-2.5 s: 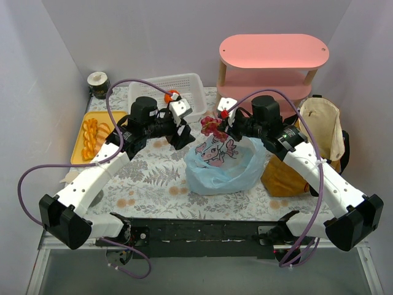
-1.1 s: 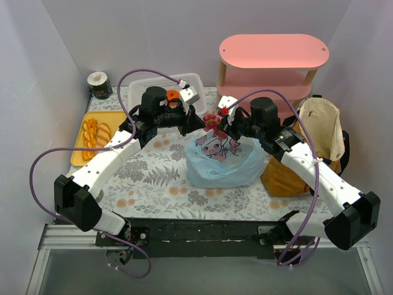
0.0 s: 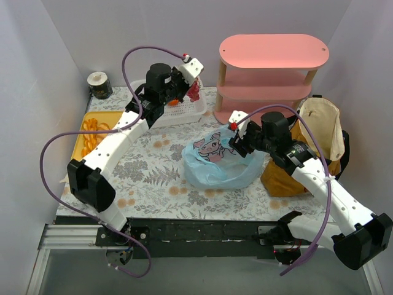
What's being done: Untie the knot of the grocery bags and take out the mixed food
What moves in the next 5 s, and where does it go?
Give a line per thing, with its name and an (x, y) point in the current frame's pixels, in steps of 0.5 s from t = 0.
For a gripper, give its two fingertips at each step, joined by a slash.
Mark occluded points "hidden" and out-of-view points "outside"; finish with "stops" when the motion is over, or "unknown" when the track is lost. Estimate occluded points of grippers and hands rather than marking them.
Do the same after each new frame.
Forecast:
bunch of red grapes: (192, 90) (178, 98) (179, 109) (174, 113) (167, 114) (158, 112) hidden hidden hidden (158, 112) (158, 112)
light blue plastic bag: (222, 160) (222, 160) (222, 160) (222, 160) (223, 162) (225, 162) (225, 162) (215, 161) (187, 159) (166, 158) (163, 158)
mustard canvas tote bag: (304, 151) (304, 151) (304, 151) (304, 151) (304, 151) (304, 151) (304, 151) (304, 151) (304, 151) (288, 155) (230, 165)
robot's left gripper: (188, 82)/(189, 83) (177, 86)/(178, 87) (179, 105)/(180, 106) (170, 113)/(171, 114) (157, 109)/(158, 109) (163, 89)/(182, 101) (203, 124)/(212, 140) (191, 146)/(191, 147) (142, 164)/(143, 164) (128, 110)/(151, 123) (142, 86)/(167, 97)
robot's right gripper: (229, 144)/(237, 131) (230, 144)/(238, 131) (230, 146)/(237, 133) (230, 148)/(237, 136) (230, 148)/(237, 136) (230, 133)/(238, 120) (241, 103)/(254, 91) (267, 107)/(282, 96) (291, 137)/(308, 127) (266, 145)/(266, 145) (199, 163)/(199, 159)

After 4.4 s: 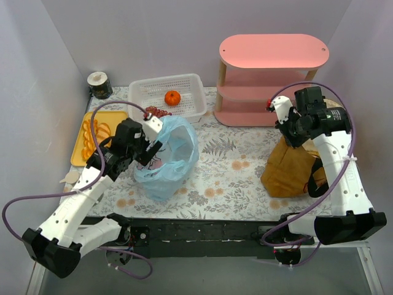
light blue plastic bag: (167, 158) (164, 158) (160, 159) (158, 160) (146, 162) (136, 163) (130, 163) (129, 163) (128, 163) stops
mustard canvas tote bag: (303, 152) (246, 162) (222, 165) (221, 163) (215, 155) (208, 156) (203, 163) (202, 162) (200, 160) (198, 159) (197, 159)
brown and white chips bag: hidden (228, 167) (227, 167) (226, 167) (211, 158) (202, 158) (200, 163) (198, 163) (197, 162) stops
robot's left gripper: (127, 137)/(146, 152) (134, 87)/(160, 97) (175, 94)/(195, 110) (201, 105)/(216, 116) (192, 114)/(193, 115) (182, 134)/(182, 135) (180, 134)/(181, 135) (177, 128)/(178, 129) (175, 128)/(176, 129) stops
robot's right gripper: (287, 143)/(287, 143) (211, 163)/(211, 163) (210, 170)/(206, 145) (225, 142)/(231, 117) (222, 159)/(224, 137) (221, 183)/(218, 163) (202, 171)/(202, 150) (196, 157)/(197, 148) (202, 152)/(202, 152) (194, 166)/(197, 145) (194, 158)/(195, 151)

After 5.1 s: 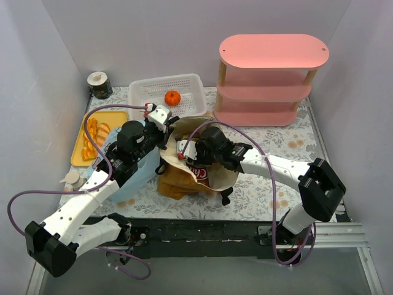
light blue plastic bag: (125, 162) (125, 162) (125, 162) (122, 159) (122, 159) (122, 159) (116, 155) (115, 154) (121, 156) stops
mustard canvas tote bag: (196, 159) (197, 159) (197, 159) (194, 156) (193, 156) (193, 156) (187, 158) (185, 160) (192, 160) (192, 166) (191, 169)
brown and white chips bag: (195, 161) (195, 161) (195, 161) (190, 157) (190, 156) (190, 155) (186, 157) (188, 156) (196, 163) (198, 166) (198, 167)
robot's left gripper: (173, 127)/(174, 128) (173, 128)/(174, 128) (173, 127)/(174, 128) (173, 127)/(174, 128) (172, 129)/(173, 129) (173, 129)/(174, 130) (173, 130)/(174, 131) (172, 131)/(173, 131) (173, 132)/(174, 133) (172, 132)/(176, 135) (172, 133)/(176, 136)
robot's right gripper: (195, 157)/(195, 154) (196, 149)/(196, 149) (196, 166)/(200, 145) (190, 157)/(192, 149) (199, 149)/(199, 149) (195, 167)/(200, 148) (182, 164)/(186, 145) (190, 154)/(190, 154) (205, 158)/(205, 158) (194, 119)/(194, 119) (212, 149)/(211, 126)

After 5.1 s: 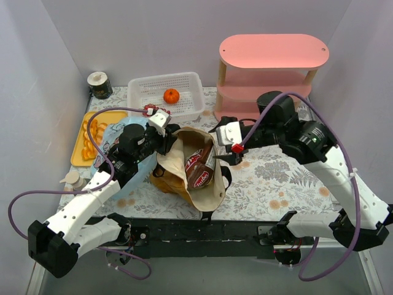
brown and white chips bag: (198, 167) (198, 168) (198, 168) (199, 158) (206, 124) (222, 85) (248, 90) (254, 106) (253, 119) (253, 131) (251, 138)
robot's left gripper: (172, 133)/(177, 136) (171, 136)/(176, 139) (171, 136)/(176, 140) (172, 137)/(176, 140) (171, 137)/(176, 141) (171, 138)/(176, 141) (173, 141)/(178, 144) (173, 141)/(178, 144) (173, 142)/(178, 145) (173, 144)/(178, 148) (173, 145)/(179, 149)
robot's right gripper: (212, 156)/(208, 133) (201, 162)/(190, 145) (209, 171)/(199, 156) (200, 152)/(200, 152) (210, 89)/(210, 89) (266, 62)/(266, 62) (294, 58)/(294, 58) (268, 128)/(268, 128) (259, 113)/(259, 113) (258, 131)/(258, 131) (251, 160)/(253, 152)

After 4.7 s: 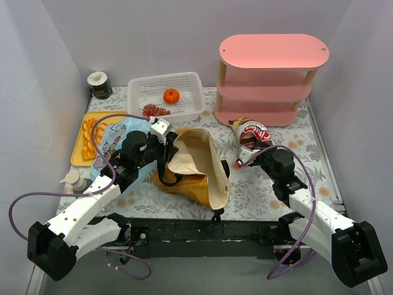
brown and white chips bag: (252, 135) (250, 139) (248, 143) (248, 144) (247, 147) (248, 149) (256, 145) (259, 133) (254, 117) (258, 114) (261, 112)
robot's left gripper: (173, 144)/(178, 148) (173, 146)/(179, 150) (173, 149)/(179, 153) (172, 150)/(178, 154) stops
robot's right gripper: (258, 140)/(258, 140) (247, 173)/(251, 155) (243, 164)/(255, 150) (246, 150)/(261, 142) (251, 159)/(267, 156) (252, 166)/(252, 166) (259, 146)/(259, 146) (264, 126)/(264, 126) (251, 123)/(251, 123) (252, 119)/(252, 119) (250, 110)/(250, 110)

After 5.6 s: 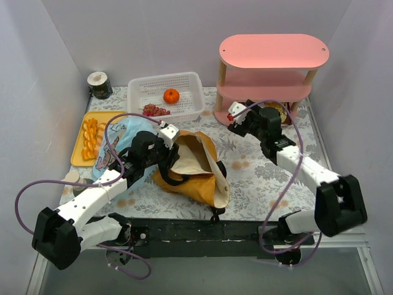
mustard canvas tote bag: (193, 169) (191, 175) (192, 168) (192, 164) (189, 168) (189, 169) (190, 164) (190, 161) (187, 159) (190, 157) (195, 158)
robot's left gripper: (172, 150)/(179, 155) (180, 142)/(181, 143) (187, 128)/(187, 129) (179, 138)/(180, 139) (182, 137)/(183, 138) (184, 139)/(185, 140) (192, 137)/(193, 138) (193, 133)/(194, 134) (192, 134)/(193, 134) (192, 132)/(192, 132) (190, 137)/(190, 138)
robot's right gripper: (235, 121)/(246, 106) (214, 149)/(220, 128) (196, 144)/(202, 121) (218, 138)/(231, 119) (198, 153)/(195, 134) (199, 165)/(194, 153) (198, 170)/(195, 164) (191, 181)/(183, 166) (174, 173)/(167, 156) (181, 171)/(178, 164) (201, 147)/(201, 147)

